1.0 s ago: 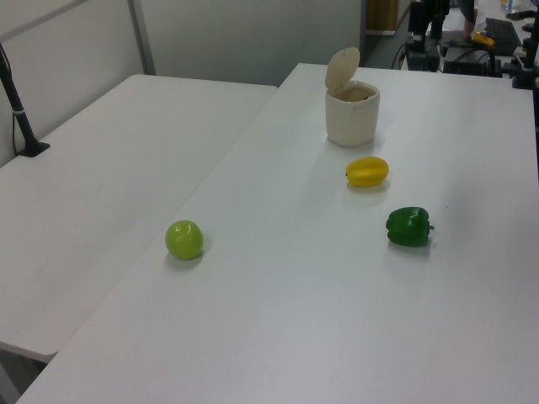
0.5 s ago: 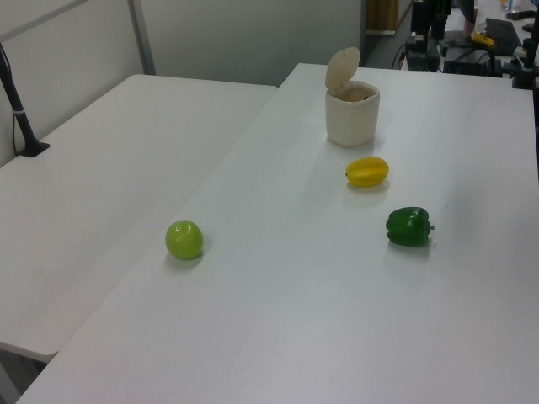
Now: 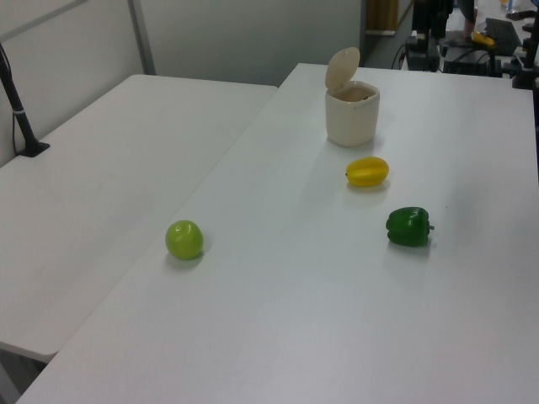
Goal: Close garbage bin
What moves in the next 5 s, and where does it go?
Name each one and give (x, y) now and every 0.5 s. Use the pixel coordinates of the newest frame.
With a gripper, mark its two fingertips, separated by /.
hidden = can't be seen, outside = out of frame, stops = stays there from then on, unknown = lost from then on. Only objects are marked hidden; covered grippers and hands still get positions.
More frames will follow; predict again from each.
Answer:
cream garbage bin lid: (342, 69) (342, 69) (342, 69) (342, 69) (342, 69) (342, 69) (342, 69) (342, 69) (342, 69) (344, 70) (349, 77)
gripper: (440, 38)/(423, 50) (440, 38)/(423, 50) (428, 39)/(415, 46) (415, 42)/(412, 43) (403, 32)/(401, 32) (392, 31)/(391, 32) (372, 33)/(370, 33) (359, 37)/(357, 37) (353, 49)/(351, 49) (352, 50)/(350, 50) (360, 67)/(358, 67)

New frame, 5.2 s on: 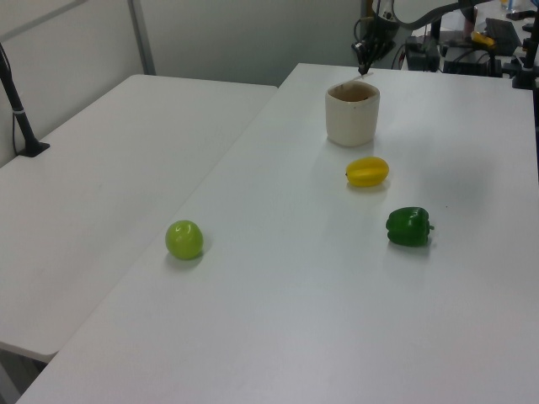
cream garbage bin lid: (351, 81) (352, 87) (352, 89) stops
gripper: (362, 73)/(360, 73) (361, 83)/(359, 83) (359, 89)/(357, 90) (359, 95)/(357, 96) (359, 96)/(357, 97) (358, 95)/(357, 96) (363, 75)/(360, 75) (382, 61)/(377, 63) (392, 64)/(380, 68) (417, 56)/(396, 68) (431, 57)/(415, 69)

